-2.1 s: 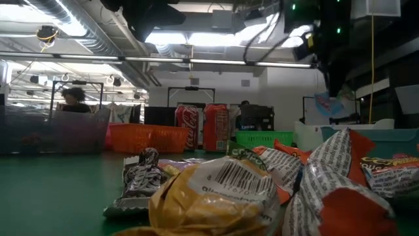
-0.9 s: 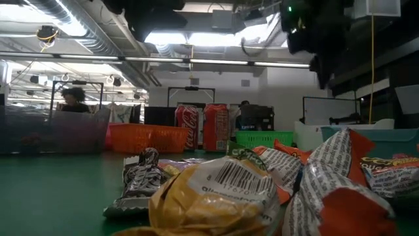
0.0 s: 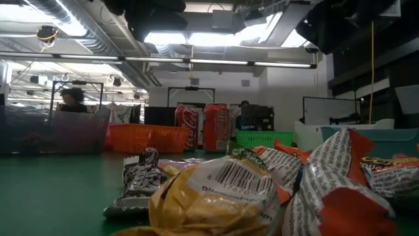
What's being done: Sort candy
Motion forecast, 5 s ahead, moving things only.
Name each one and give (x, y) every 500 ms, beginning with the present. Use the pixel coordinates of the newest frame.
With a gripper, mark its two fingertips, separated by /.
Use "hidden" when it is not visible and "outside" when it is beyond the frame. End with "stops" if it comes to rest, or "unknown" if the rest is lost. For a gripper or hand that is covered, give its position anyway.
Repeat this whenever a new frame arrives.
yellow and red candy packet: hidden hidden hidden hidden (271, 80) (207, 53) (189, 38) (185, 36) (181, 43) (169, 66) (123, 97)
orange candy packet: (298, 155) (298, 155) (289, 155) (298, 155) (303, 155) stops
robot's left gripper: (186, 24)/(183, 9) (186, 24)/(184, 9) (186, 23)/(184, 9) (186, 23)/(184, 8) (190, 18)/(190, 2) (188, 29)/(194, 13) (185, 36)/(191, 20) (184, 36)/(187, 28) (184, 35)/(184, 35) (166, 58)/(166, 58) (122, 89)/(122, 89)
robot's right gripper: (359, 21)/(326, 48) outside/(356, 127) (410, 185)/(372, 177) (381, 141)/(375, 141) (253, 68)/(253, 68) (207, 49)/(208, 48) (189, 28)/(189, 28) (193, 33)/(193, 33) (190, 32)/(190, 32) (200, 37)/(200, 42) (258, 68)/(251, 79)

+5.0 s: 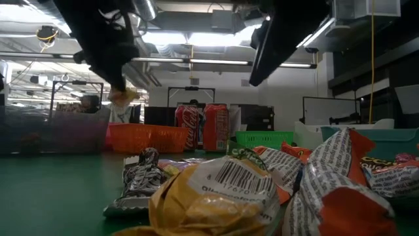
yellow and red candy packet: (123, 97) (114, 100) hidden hidden hidden hidden hidden hidden hidden hidden hidden
orange candy packet: (303, 155) (303, 155) (303, 155) (304, 155) (305, 152) (273, 124) (202, 93) (173, 95) (166, 100) (159, 131) (159, 131)
robot's left gripper: (122, 89)/(122, 89) (113, 91)/(115, 92) (110, 93)/(114, 96) (112, 95)/(116, 97) (114, 96)/(118, 98) (124, 100)/(127, 100) (129, 77)/(131, 72) (117, 52)/(115, 41) (118, 32)/(114, 17) outside outside
robot's right gripper: (258, 68)/(251, 79) (294, 98)/(287, 107) (322, 122)/(312, 129) (324, 153)/(311, 154) (318, 179)/(311, 176) (294, 133)/(291, 133) (198, 92)/(199, 92) (168, 97)/(170, 97) (164, 100)/(166, 101) (165, 89)/(174, 92) (208, 41)/(212, 46)

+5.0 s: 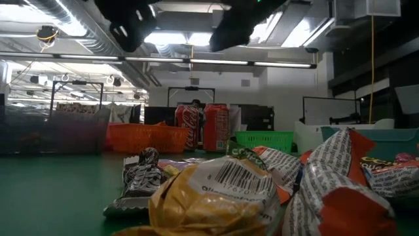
dark brown candy bar: (140, 184) (140, 184) (140, 184) (143, 183) (158, 179) (168, 171) (175, 165) (221, 70) (244, 27) (249, 24) (251, 27)
yellow and pink candy packet: (180, 170) (180, 170) (180, 170) (182, 170) (194, 168) (211, 165) (219, 163) stops
robot's left gripper: outside (159, 26)/(139, 1) (163, 59)/(139, 39) (157, 135)/(129, 139) (153, 182)/(125, 193) (132, 209)/(107, 220) (137, 200)/(130, 202) (207, 78)/(206, 76) (244, 34)/(245, 31) (246, 31)/(246, 28) (246, 31)/(246, 27)
robot's right gripper: (208, 41)/(212, 46) (250, 28)/(249, 37) (262, 5)/(257, 21) outside/(264, 8) outside/(266, 6) outside/(267, 7) outside/(267, 7) outside/(267, 5) outside/(254, 16) (263, 11)/(256, 30) (259, 21)/(258, 25)

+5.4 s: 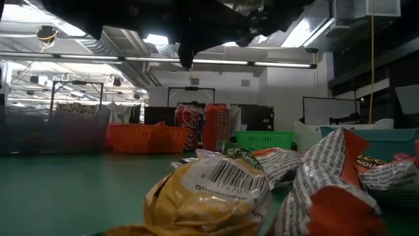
dark brown candy bar: (252, 29) (310, 72) (347, 111) (354, 123) hidden hidden hidden hidden hidden hidden hidden
robot's left gripper: (245, 32)/(247, 24) (244, 34)/(248, 21) (244, 35)/(248, 21) (244, 35)/(248, 22) (244, 35)/(247, 21) (244, 35)/(247, 22) (244, 30)/(247, 15) (211, 18)/(209, 4) (179, 7)/outside (157, 54)/(149, 44) (126, 78)/(113, 71)
robot's right gripper: (266, 26)/(264, 30) (326, 68)/(324, 69) (363, 103)/(360, 102) (369, 107)/(362, 104) (380, 81)/(366, 81) (303, 35)/(301, 50) (289, 86)/(288, 94) (290, 143)/(289, 142) (282, 160)/(283, 155) stops

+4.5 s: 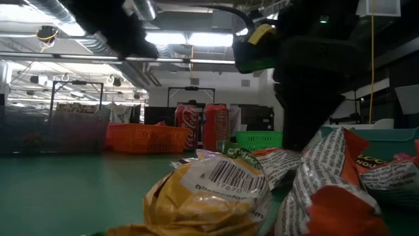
small blue candy: hidden hidden hidden (272, 97) (270, 102) (268, 111) hidden hidden hidden hidden hidden
robot's left gripper: (157, 54)/(149, 44) (126, 78)/(113, 71) (123, 76)/(109, 68) (127, 72)/(113, 63) (146, 59)/(137, 51) (158, 46)/(152, 35) (174, 19)/(169, 4) outside (225, 49)/(223, 34) (227, 112)/(223, 107) (213, 166)/(207, 171)
robot's right gripper: (285, 157)/(285, 152) (284, 157)/(285, 152) (288, 168)/(288, 165) (287, 118)/(287, 117) (282, 93)/(282, 93) (277, 112)/(277, 112) (276, 114)/(277, 114) (284, 112)/(286, 111) (284, 86)/(284, 89) (297, 64)/(292, 70) (318, 44)/(308, 54)

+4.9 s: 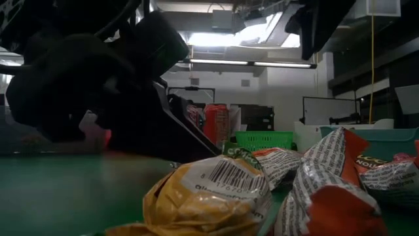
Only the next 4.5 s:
yellow and pink candy packet: hidden (227, 155) (235, 104) (191, 56) (135, 87) (112, 108) hidden hidden hidden hidden
robot's left gripper: (216, 161)/(210, 166) (208, 171)/(207, 172) (223, 97)/(223, 97) (181, 50)/(181, 50) (124, 84)/(124, 84) (102, 105)/(102, 105) (101, 106)/(104, 108) (101, 106)/(104, 108) (101, 106)/(104, 108) (121, 99)/(124, 100)
robot's right gripper: (314, 47)/(304, 57) (332, 35)/(317, 47) (334, 34)/(320, 47) (366, 33)/(350, 45) (394, 68)/(382, 77) (418, 92)/(417, 101) (415, 112)/outside (402, 143)/outside (407, 174)/outside outside

